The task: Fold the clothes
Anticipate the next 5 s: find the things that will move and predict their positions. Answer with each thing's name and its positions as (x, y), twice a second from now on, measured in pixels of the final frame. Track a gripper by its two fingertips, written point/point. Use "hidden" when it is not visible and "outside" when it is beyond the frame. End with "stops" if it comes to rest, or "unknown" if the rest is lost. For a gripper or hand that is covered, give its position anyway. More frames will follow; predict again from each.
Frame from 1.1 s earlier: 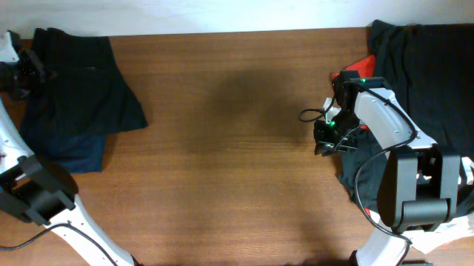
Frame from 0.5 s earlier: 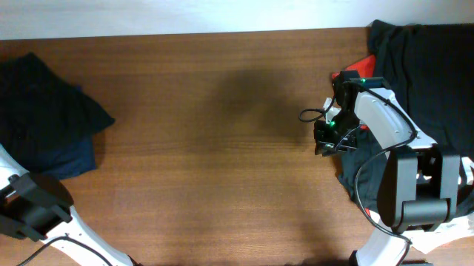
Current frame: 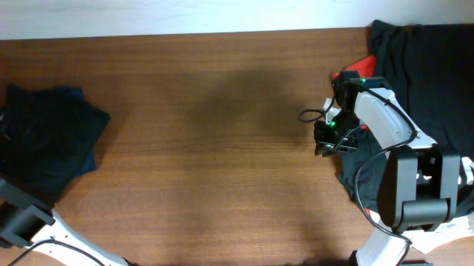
folded black garment: (45, 138) (50, 134) (64, 106) stops
folded blue garment: (46, 135) (47, 135) (62, 106) stops
robot's left gripper: outside/(11, 137) (51, 175)/(76, 149) (76, 120)/(105, 104) (133, 89)/(169, 84) (142, 156)/(180, 153) (110, 183)/(153, 176) (109, 186)/(152, 179) (109, 187)/(152, 179) (109, 187)/(152, 179) (109, 188)/(153, 180) (115, 178)/(154, 172)
robot's right gripper: (316, 154)/(322, 155) (316, 154)/(322, 156) (317, 156)/(323, 157) (303, 151)/(332, 156) (308, 170)/(341, 175) (332, 170)/(371, 171) (335, 166)/(374, 168) (335, 158)/(376, 153) (328, 164)/(367, 158) stops

